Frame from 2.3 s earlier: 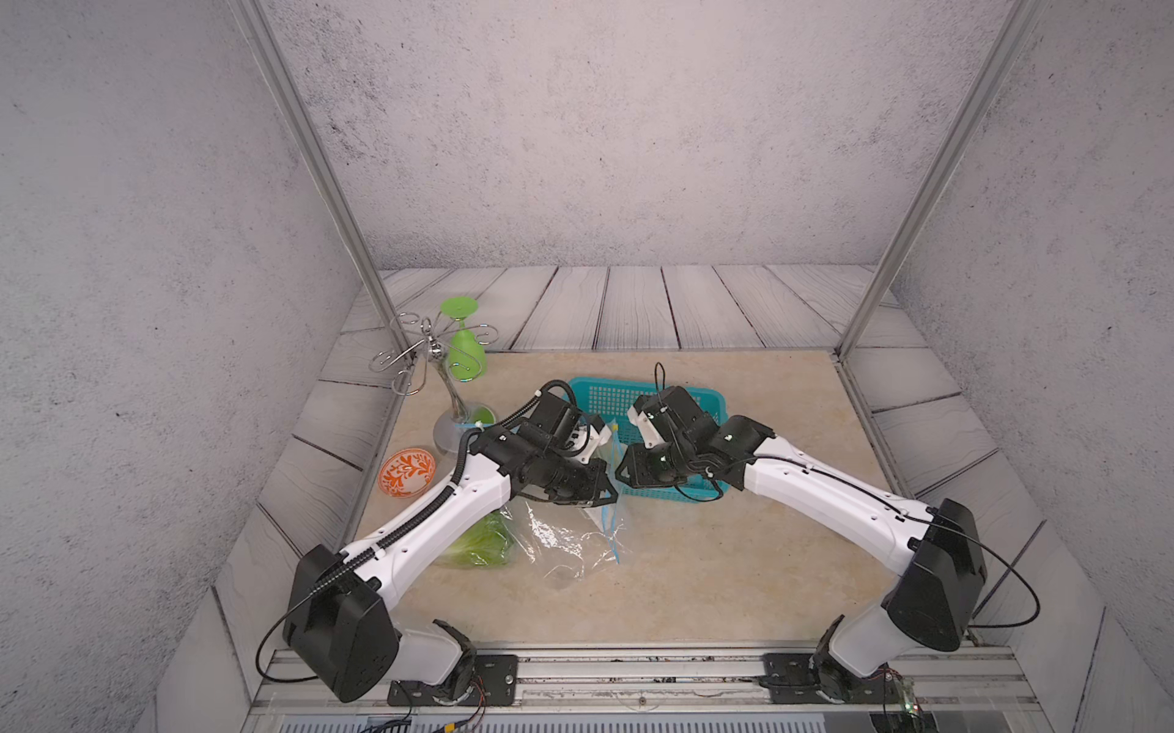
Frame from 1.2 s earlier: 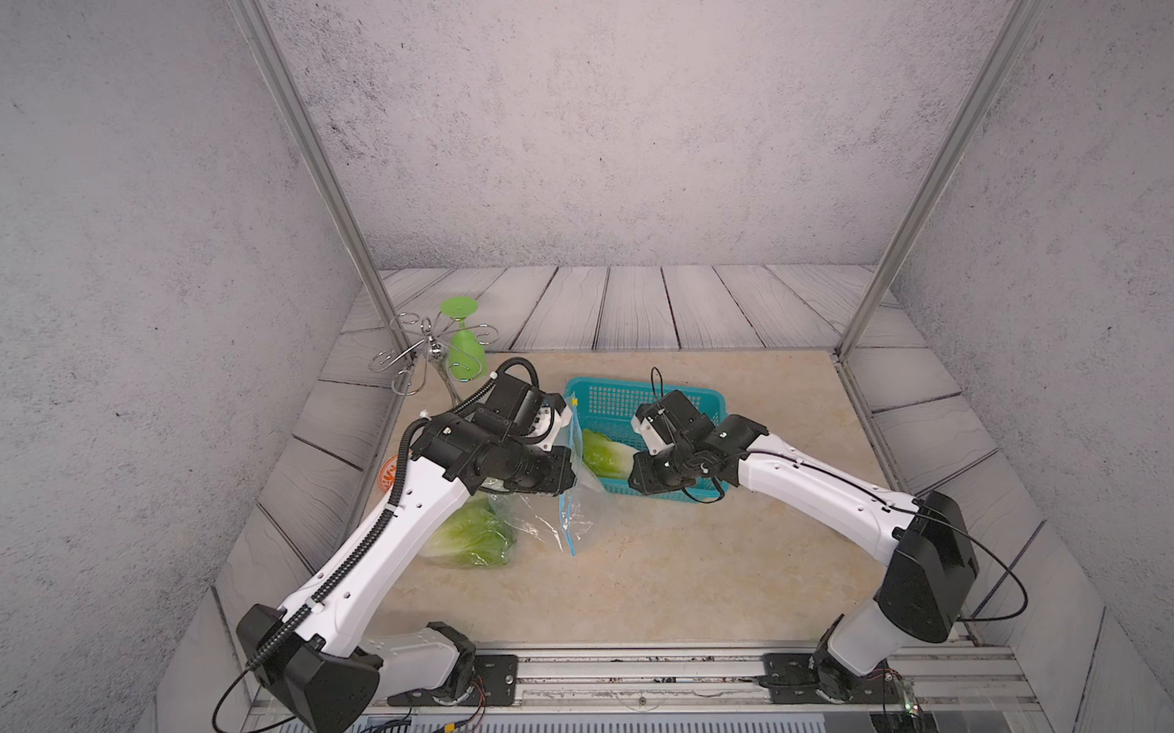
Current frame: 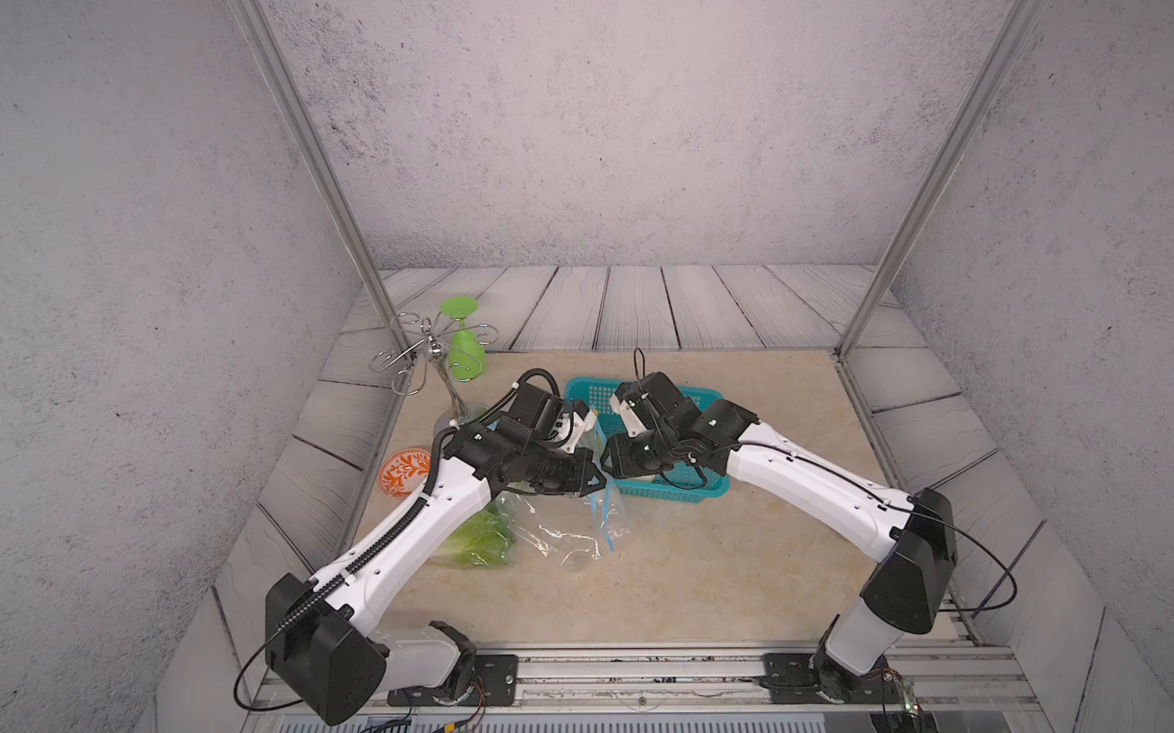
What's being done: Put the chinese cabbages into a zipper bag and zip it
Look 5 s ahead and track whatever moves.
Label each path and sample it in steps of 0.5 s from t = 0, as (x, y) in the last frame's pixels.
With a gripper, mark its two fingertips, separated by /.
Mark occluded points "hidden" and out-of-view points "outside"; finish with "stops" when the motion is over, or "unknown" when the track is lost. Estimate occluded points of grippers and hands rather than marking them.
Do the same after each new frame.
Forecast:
robot's left gripper: (607, 483)/(608, 483) (595, 486)/(596, 486) (585, 491)/(585, 491) (596, 488)/(596, 488) (589, 489)/(598, 489) (596, 493)/(607, 493) (580, 493)/(580, 493) (561, 484)/(561, 484) (551, 490)/(551, 490) stops
robot's right gripper: (601, 464)/(620, 462) (625, 466)/(626, 466) (630, 479)/(651, 473) (603, 472)/(624, 471) (606, 470)/(607, 470) (601, 470)/(602, 470) (617, 472)/(618, 472) (637, 482)/(639, 482) (637, 428)/(661, 429) (614, 467)/(646, 454) (613, 465)/(632, 457)

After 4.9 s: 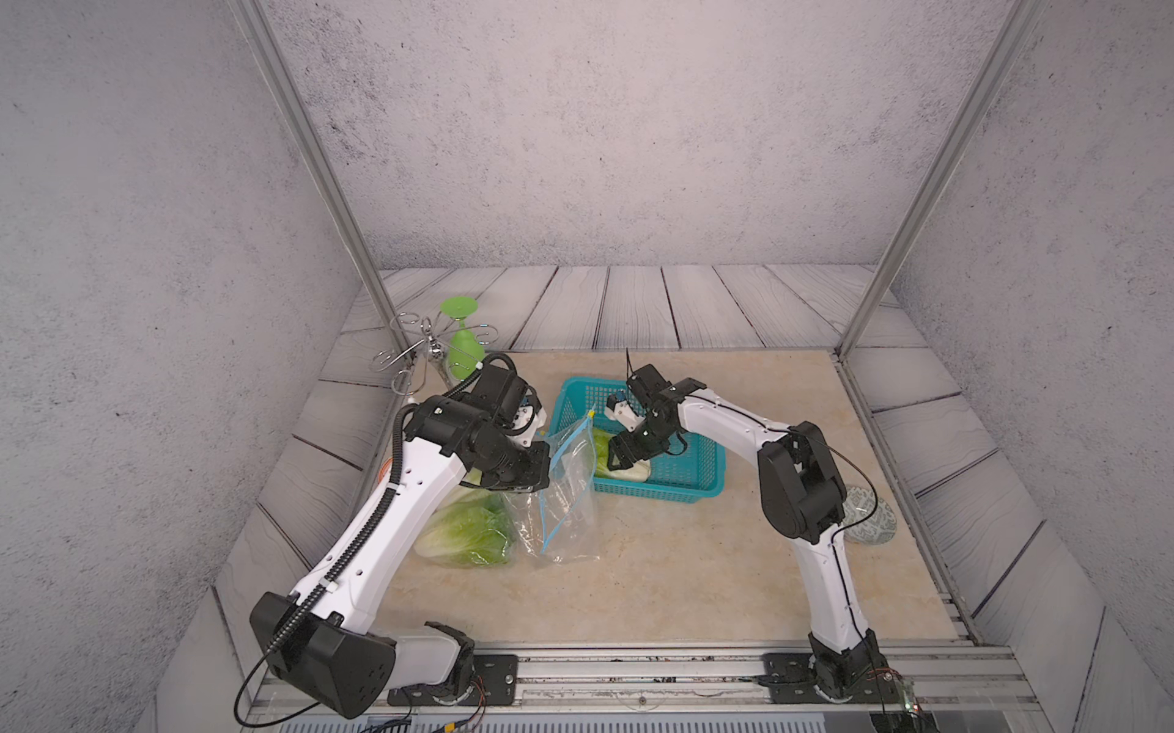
clear zipper bag with blue seal: (554, 497) (558, 490) (560, 487) (560, 487) (561, 487) (566, 484) (569, 477) (566, 470) (563, 475) (559, 482) (556, 490)
chinese cabbage: (614, 456) (656, 424) (690, 426) (717, 453) (745, 479) (757, 452) (729, 414) (657, 414) (631, 422) (618, 433) (604, 443)
robot's left gripper: (550, 482)/(550, 482) (550, 473)/(550, 473) (558, 470)/(558, 470) (559, 474)/(560, 474) (561, 472)/(561, 472) (577, 473)/(577, 473) (617, 462)/(617, 462) (605, 455)/(605, 455) (612, 450)/(612, 450) (609, 442)/(609, 442) (596, 442)/(596, 442)
robot's right gripper: (610, 467)/(634, 457) (638, 440)/(659, 435) (761, 462)/(783, 476) (748, 496)/(784, 522) (743, 470)/(787, 486) (757, 464)/(779, 473) (706, 374)/(718, 381) (648, 397)/(658, 405) (634, 407)/(647, 413) (622, 418)/(639, 424) (595, 447)/(628, 440)

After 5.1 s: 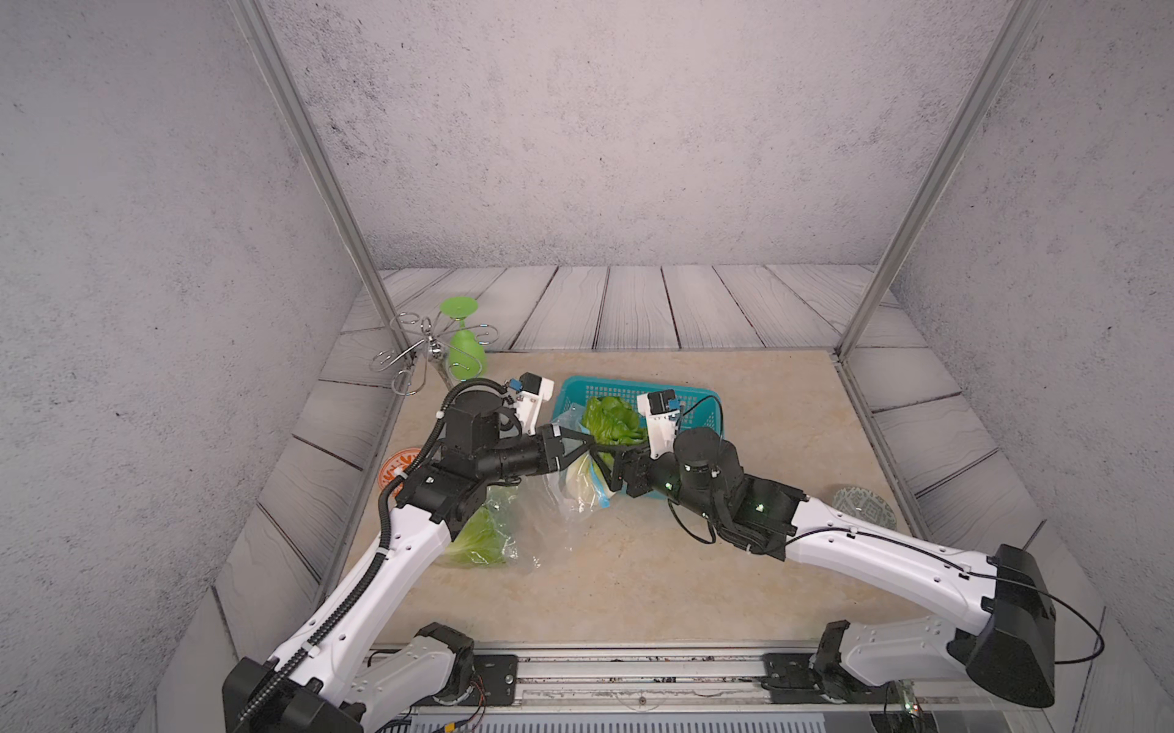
clear zipper bag with blue seal: (556, 491) (555, 495) (563, 484) (565, 481) (560, 493) (585, 498) (580, 492) (567, 484) stops
chinese cabbage: (602, 445) (602, 459) (616, 443) (612, 440) (591, 462) (614, 454) (623, 453) (629, 453) (624, 435) (623, 436) (630, 424)
robot's left gripper: (594, 440)/(594, 440) (590, 447)/(590, 447) (608, 468)/(608, 468) (612, 459)/(612, 459) (610, 442)/(610, 442) (619, 416)/(619, 416) (622, 421)/(622, 421) (623, 427)/(623, 427) (612, 456)/(612, 456) (593, 460)/(594, 460) (591, 465)/(591, 465)
robot's right gripper: (591, 450)/(625, 440) (611, 456)/(620, 454) (633, 438)/(638, 442) (612, 457)/(615, 460) (603, 452)/(608, 453) (622, 437)/(644, 434) (681, 416)/(700, 425) (684, 444)/(704, 462) (655, 443)/(684, 454) (616, 440)/(652, 438) (626, 440)/(631, 440)

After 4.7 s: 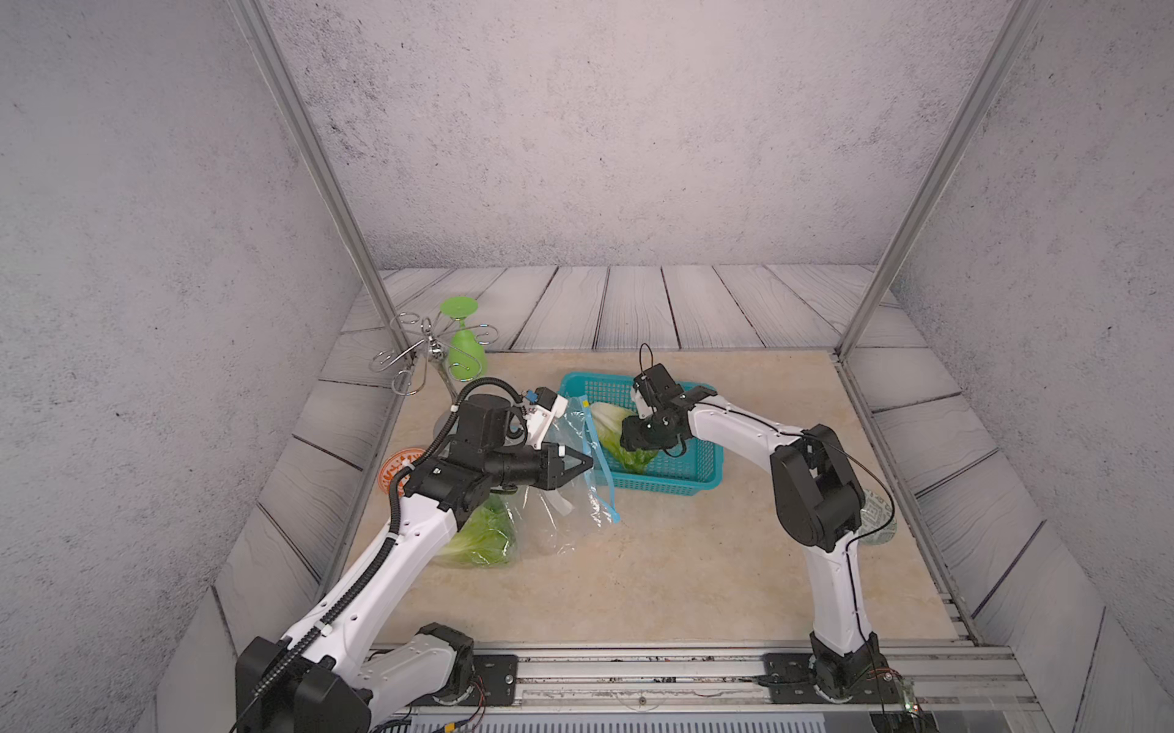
clear zipper bag with blue seal: (561, 482) (561, 480) (564, 474) (556, 482) (560, 484) (572, 465) (567, 480) (572, 484) (581, 451) (598, 415) (608, 432)
chinese cabbage: (622, 436) (635, 416) (652, 433) (644, 479) (638, 502) (649, 471) (633, 495) (621, 497) (617, 470) (624, 440) (635, 438)
robot's left gripper: (593, 461)/(593, 461) (588, 467)/(588, 467) (594, 458)/(594, 458) (584, 482)/(584, 482) (609, 483)/(610, 483) (621, 503)/(621, 503) (613, 520)/(613, 520) (619, 503)/(619, 503) (624, 517)/(624, 517) (643, 497)/(643, 497) (658, 464)/(658, 464)
robot's right gripper: (623, 442)/(645, 441) (637, 428)/(642, 427) (689, 445)/(693, 444) (652, 499)/(655, 498) (645, 514)/(648, 513) (659, 479)/(662, 480) (642, 510)/(643, 510) (622, 527)/(624, 527) (622, 465)/(622, 467) (627, 442)/(627, 445) (640, 423)/(648, 441)

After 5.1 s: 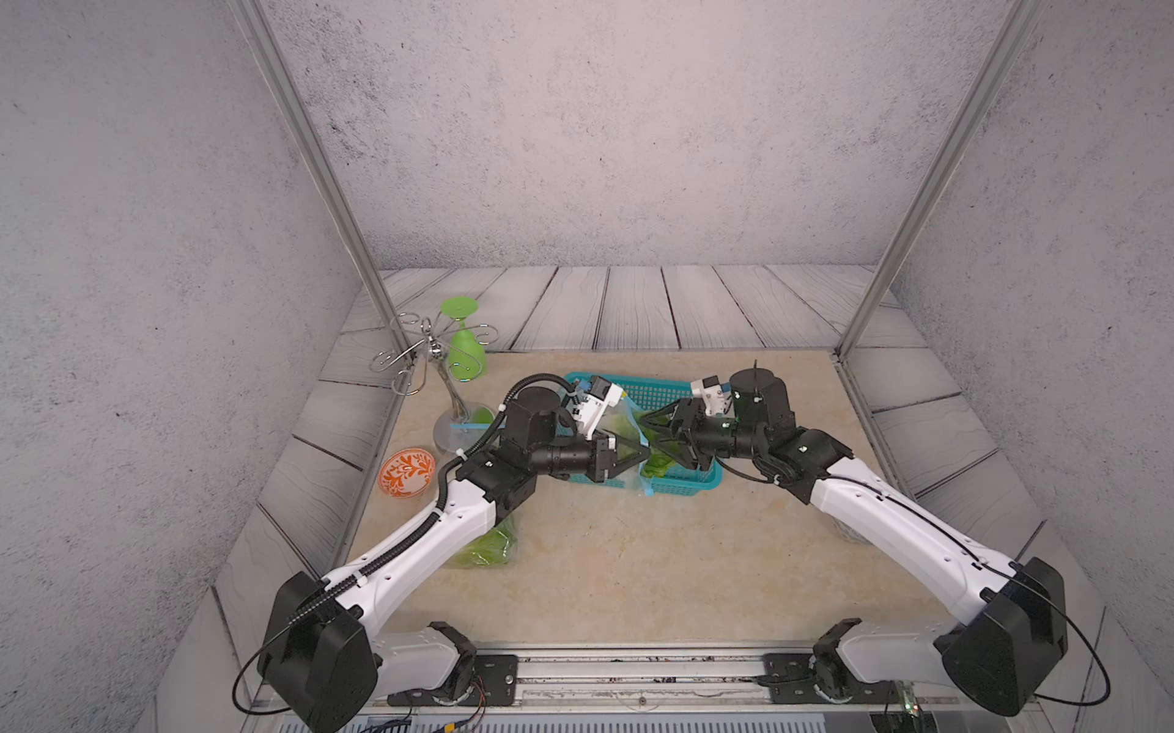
clear zipper bag with blue seal: (609, 436) (594, 438) (588, 441) (583, 443) (581, 443) (633, 407) (620, 455) (615, 485) (622, 489) (614, 491) (611, 492)
chinese cabbage: (637, 438) (627, 436) (618, 438) (600, 443) (598, 443) (609, 403) (608, 471) (609, 513) (614, 517) (607, 517) (605, 519)
robot's left gripper: (649, 452)/(649, 452) (623, 450)/(623, 450) (615, 457)/(615, 457) (613, 463)/(613, 463) (602, 460)/(602, 460) (596, 424)/(596, 424) (608, 432)/(608, 432) (629, 463)/(632, 464) (568, 415)/(587, 419) (579, 424)/(592, 418) (594, 440)/(594, 440)
robot's right gripper: (640, 420)/(650, 440) (687, 421)/(695, 426) (654, 453)/(669, 459) (618, 462)/(635, 467) (623, 455)/(623, 455) (623, 395)/(624, 395) (648, 428)/(648, 428) (651, 472)/(653, 472) (657, 459)/(660, 458) (640, 450)/(643, 448) (637, 443)/(641, 442)

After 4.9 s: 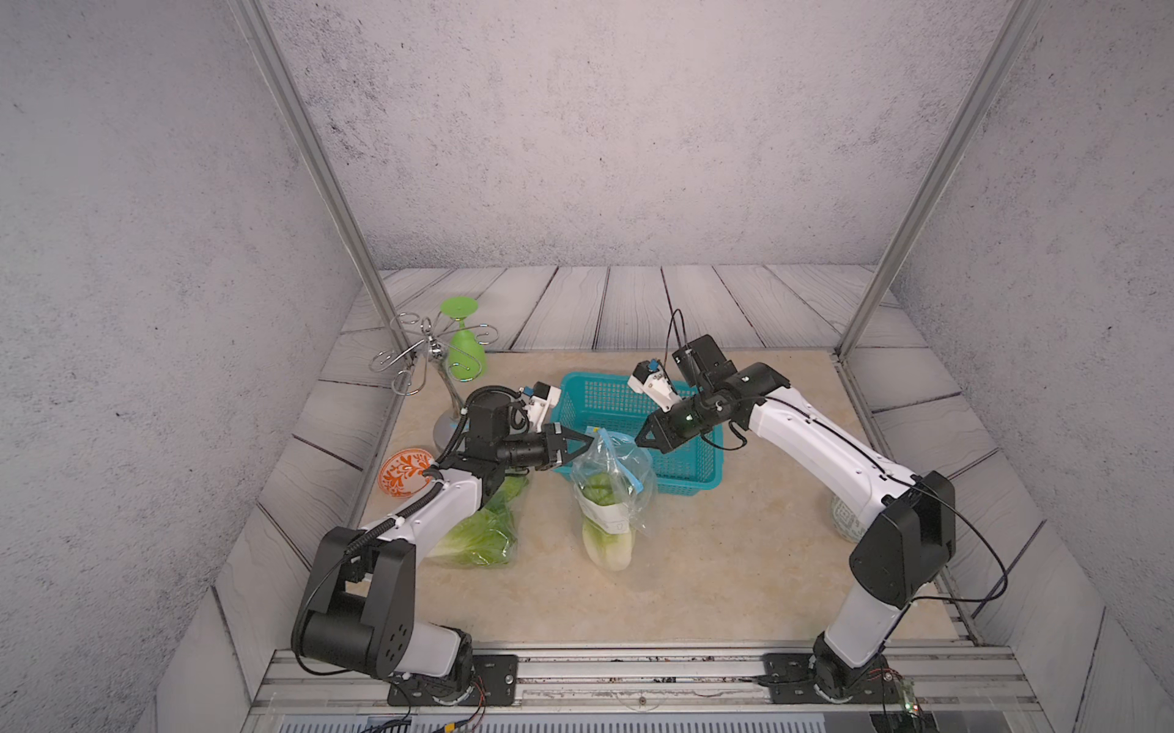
chinese cabbage: (607, 520) (587, 511) (583, 511) (583, 513) (585, 513) (598, 517) stops
robot's left gripper: (595, 442)/(596, 442) (573, 429)/(573, 429) (567, 431)/(567, 431) (563, 434)/(563, 434) (563, 434)/(563, 434) (541, 425)/(549, 422) (547, 442)/(560, 435) (563, 427)/(569, 424) (564, 439)/(573, 431) (562, 427)/(562, 427) (549, 421)/(549, 421)
robot's right gripper: (636, 443)/(638, 442) (666, 468)/(691, 468) (630, 465)/(655, 465) (631, 451)/(655, 450) (623, 458)/(638, 457) (674, 431)/(675, 431) (671, 445)/(672, 445) (670, 444)/(671, 444) (670, 442)/(670, 442) (673, 439)/(673, 439) (678, 435)/(678, 435)

